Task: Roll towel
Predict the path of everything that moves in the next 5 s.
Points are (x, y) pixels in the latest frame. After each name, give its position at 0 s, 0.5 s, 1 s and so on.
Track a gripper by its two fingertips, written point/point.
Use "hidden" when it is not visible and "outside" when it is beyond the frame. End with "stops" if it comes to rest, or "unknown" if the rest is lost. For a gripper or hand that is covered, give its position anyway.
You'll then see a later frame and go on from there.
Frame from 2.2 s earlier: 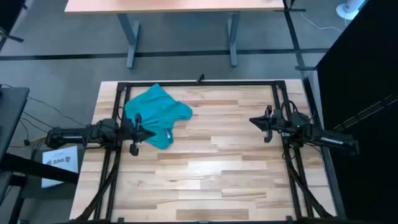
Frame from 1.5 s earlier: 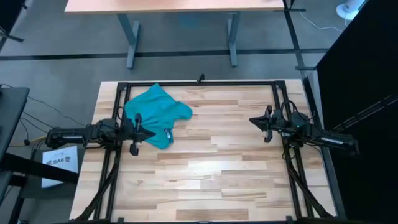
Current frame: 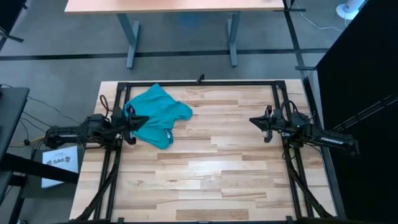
teal towel: (157, 115) (157, 115) (157, 115) (157, 115) (157, 115) (157, 115) (158, 115) (161, 115) (164, 115) stops
robot's left gripper: (150, 117)/(150, 117) (169, 117)/(170, 121) (165, 141)/(168, 145) (167, 146)/(170, 150) (167, 143)/(170, 147) (166, 145)/(168, 148) (170, 146)/(170, 146) (176, 144)/(176, 144) (174, 147)/(174, 147) stops
robot's right gripper: (249, 119)/(249, 119) (249, 119)/(249, 119) (249, 119)/(249, 119) (249, 120)/(249, 120) (249, 120)/(249, 120) (249, 120)/(249, 120) (249, 121)/(249, 121) (241, 124)/(241, 124) (220, 122)/(220, 122) (204, 126)/(203, 122) (193, 126)/(192, 121)

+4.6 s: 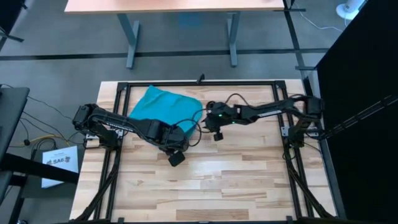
teal towel: (165, 114) (165, 114) (165, 115) (167, 118) (170, 125) (173, 129) (175, 132) stops
robot's left gripper: (174, 149)/(174, 149) (174, 149)/(174, 149) (176, 150)/(176, 150) (176, 152)/(176, 152) (177, 155)/(177, 155) (174, 156)/(174, 156) stops
robot's right gripper: (202, 127)/(201, 123) (194, 127)/(193, 123) (193, 128)/(192, 124) (195, 132)/(193, 128) (196, 128)/(194, 124) (203, 131)/(202, 127) (204, 125)/(203, 121) (203, 122)/(202, 118) (209, 118)/(207, 114) (206, 119)/(204, 116) (204, 120)/(203, 116)

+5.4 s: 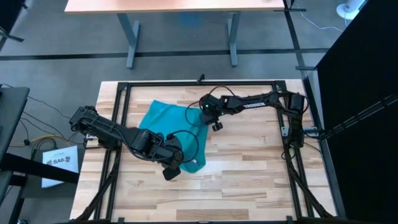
teal towel: (177, 134) (177, 134) (177, 134) (177, 134) (177, 134) (177, 134) (177, 134) (177, 134) (179, 132) (185, 130) (191, 128)
robot's left gripper: (173, 159)/(173, 159) (173, 159)/(173, 159) (173, 159)/(173, 159) (173, 159)/(173, 159) (173, 159)/(173, 159) (173, 159)/(173, 159) (173, 159)/(173, 159) (173, 159)/(173, 159) (173, 158)/(173, 158) (172, 147)/(172, 147) (158, 132)/(158, 132)
robot's right gripper: (204, 119)/(202, 115) (201, 114)/(199, 110) (201, 115)/(200, 111) (201, 116)/(199, 112) (198, 115)/(196, 112) (200, 116)/(199, 113) (202, 118)/(200, 114) (199, 120)/(198, 118) (202, 107)/(202, 107) (213, 89)/(213, 89) (223, 76)/(223, 76)

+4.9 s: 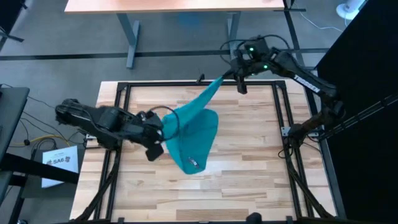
teal towel: (190, 129) (191, 123) (190, 110) (192, 95) (196, 88) (197, 71) (206, 70) (218, 74) (230, 77) (226, 77) (224, 77)
robot's left gripper: (161, 136)/(161, 136) (150, 114)/(150, 114) (141, 87)/(141, 87) (140, 75)/(140, 75) (147, 49)/(147, 49) (131, 16)/(131, 16) (134, 2)/(134, 2) outside (134, 26)/(134, 26) (161, 53)/(162, 53) (187, 82)/(188, 88)
robot's right gripper: (222, 77)/(222, 77) (223, 71)/(223, 71) (226, 53)/(226, 53) (241, 33)/(241, 33) (244, 28)/(244, 28) (255, 4)/(255, 4) outside outside (237, 10)/(237, 10) (229, 14)/(229, 14) (228, 9)/(228, 9)

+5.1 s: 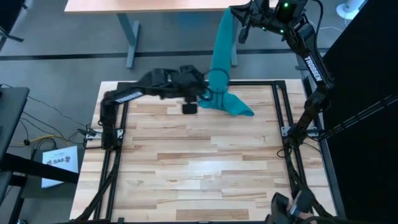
robot's left gripper: (198, 85)/(199, 91) (214, 95)/(214, 98) (223, 87)/(223, 90) (223, 80)/(224, 83) (226, 78)/(227, 81) (228, 79)/(228, 82) (227, 80)/(227, 83) (227, 82)/(227, 85) (225, 78)/(226, 81) (224, 77)/(224, 77) (224, 76)/(224, 76)
robot's right gripper: (230, 8)/(230, 8) (238, 4)/(238, 4) (244, 2)/(244, 2) stops

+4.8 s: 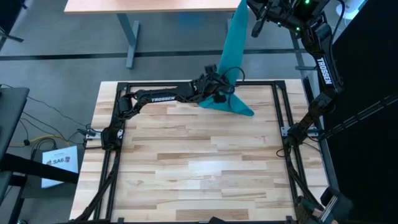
teal towel: (230, 73) (230, 73) (229, 72) (231, 72) (231, 72) (231, 72) (231, 72) (231, 75) (223, 79) (208, 73) (199, 73)
robot's left gripper: (224, 77)/(224, 77) (222, 86)/(222, 86) (226, 83)/(226, 83) (222, 79)/(225, 81) (227, 82)/(229, 82) (225, 76)/(226, 74) (227, 69)/(227, 69) (227, 72)/(227, 72) (199, 66)/(199, 66) (168, 49)/(168, 49) (163, 58)/(163, 58)
robot's right gripper: outside outside (246, 1)/(246, 1) outside outside outside outside (252, 9)/(252, 9) (241, 30)/(241, 30) (239, 26)/(239, 26) (240, 30)/(240, 30)

